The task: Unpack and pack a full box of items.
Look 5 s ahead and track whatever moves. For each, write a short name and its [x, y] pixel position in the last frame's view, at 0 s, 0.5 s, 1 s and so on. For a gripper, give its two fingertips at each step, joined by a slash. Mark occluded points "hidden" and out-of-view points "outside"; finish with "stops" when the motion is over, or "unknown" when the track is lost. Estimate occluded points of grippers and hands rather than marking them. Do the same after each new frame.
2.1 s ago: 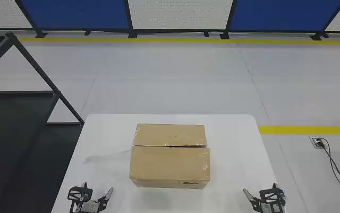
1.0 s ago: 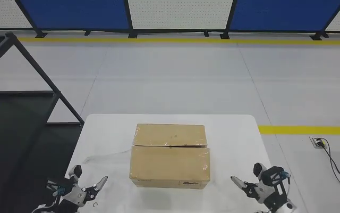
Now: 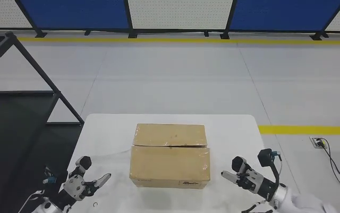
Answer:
cardboard box: [170, 157] [170, 157] [170, 157] [170, 157] [171, 158] [171, 161] [171, 161] [170, 162] [171, 163] [173, 164] [176, 164]
robot's left gripper: [86, 157]/[111, 176] [95, 152]/[116, 170] [108, 147]/[125, 160] [113, 145]/[128, 158] [113, 145]/[128, 158] [113, 145]/[128, 158] [111, 146]/[117, 158] [115, 151]/[131, 162] [125, 156]/[139, 168] [129, 160]/[142, 175] [135, 164]/[147, 182]
robot's right gripper: [222, 174]/[234, 160] [222, 167]/[229, 155] [212, 163]/[215, 156] [207, 154]/[208, 149] [212, 183]/[204, 165] [215, 203]/[207, 174] outside/[202, 183] outside/[196, 199] outside/[195, 202] outside/[195, 199] outside/[198, 205]

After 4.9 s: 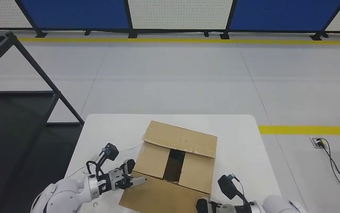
cardboard box: [175, 164] [180, 166] [184, 166] [185, 164] [185, 164] [185, 164] [185, 164] [185, 164] [185, 162] [185, 160] [185, 159]
robot's left gripper: [134, 163]/[146, 180] [140, 170]/[151, 192] [144, 173]/[155, 198] [138, 169]/[149, 191] [111, 153]/[119, 172] [112, 151]/[118, 170] [111, 144]/[116, 164] [102, 147]/[106, 165] [98, 149]/[101, 168] [100, 149]/[104, 169] [97, 152]/[101, 170]
robot's right gripper: outside/[198, 205] outside/[201, 206] outside/[207, 197] outside/[210, 194] [218, 169]/[218, 163] [220, 155]/[220, 158] [217, 137]/[219, 152] [215, 120]/[211, 136] [208, 108]/[206, 123] [212, 94]/[205, 113] [203, 91]/[201, 111]

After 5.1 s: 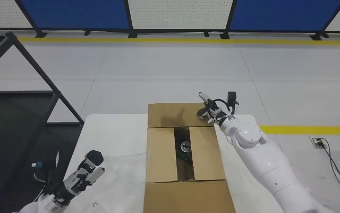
robot's left gripper: [98, 152]/[103, 170] [101, 152]/[105, 170] [98, 152]/[102, 170] [91, 148]/[97, 162] [91, 148]/[97, 162] [94, 149]/[101, 164] [95, 149]/[102, 162] [96, 150]/[103, 163] [95, 150]/[105, 160] [95, 149]/[108, 159] [95, 153]/[109, 161]
robot's right gripper: [200, 92]/[200, 112] [192, 100]/[198, 119] [191, 96]/[195, 115] [182, 119]/[186, 132] [177, 134]/[185, 144] [168, 146]/[182, 154] [162, 140]/[170, 150] [152, 130]/[157, 141] [134, 132]/[139, 144] [135, 132]/[139, 145] [123, 137]/[130, 150]

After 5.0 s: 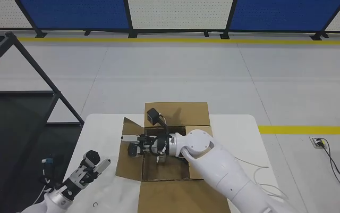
robot's left gripper: [95, 153]/[109, 161] [100, 156]/[116, 166] [100, 159]/[119, 166] [102, 165]/[123, 171] [106, 168]/[128, 174] [102, 164]/[125, 170] [95, 159]/[117, 165] [85, 152]/[103, 157] [73, 152]/[89, 152] stops
robot's right gripper: [123, 137]/[130, 150] [120, 138]/[127, 151] [122, 134]/[127, 144] [134, 130]/[136, 136] [142, 135]/[143, 139] [143, 135]/[144, 139] [145, 135]/[146, 139] [137, 140]/[141, 149] [118, 141]/[133, 150] [112, 146]/[133, 153] [112, 143]/[132, 150]

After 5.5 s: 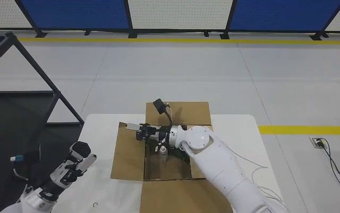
robot's left gripper: [85, 144]/[95, 157] [118, 140]/[129, 161] [164, 145]/[179, 166] [167, 148]/[184, 165] [183, 157]/[200, 160] [199, 147]/[217, 151] [209, 138]/[230, 143] [222, 133]/[246, 136] [226, 130]/[248, 132] [214, 124]/[232, 129] [176, 126]/[187, 135]
robot's right gripper: [127, 125]/[139, 133] [180, 127]/[176, 129] [231, 144]/[219, 141] [232, 145]/[220, 142] [253, 154]/[235, 150] [242, 169]/[229, 162] [232, 177]/[222, 166] [233, 168]/[227, 162] [238, 156]/[236, 157] [246, 147]/[245, 155] [251, 144]/[249, 155]

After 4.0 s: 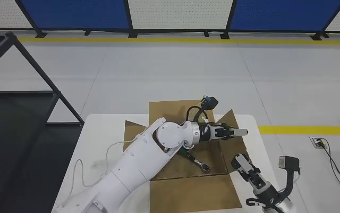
robot's left gripper: [226, 130]/[248, 132] [214, 124]/[232, 129] [176, 126]/[187, 135] [166, 125]/[176, 129] [137, 124]/[141, 124] [129, 121]/[129, 120] [123, 119]/[119, 119] [111, 121]/[103, 122] [109, 119]/[99, 117] [95, 122]/[75, 116] [96, 122]/[77, 116]
robot's right gripper: [238, 156]/[236, 157] [246, 147]/[245, 155] [251, 144]/[249, 155] [245, 140]/[244, 152] [235, 138]/[235, 152] [231, 143]/[229, 156] [233, 139]/[228, 149] [207, 137]/[209, 144] [178, 148]/[190, 147] [153, 157]/[178, 144] [153, 158]/[178, 145]

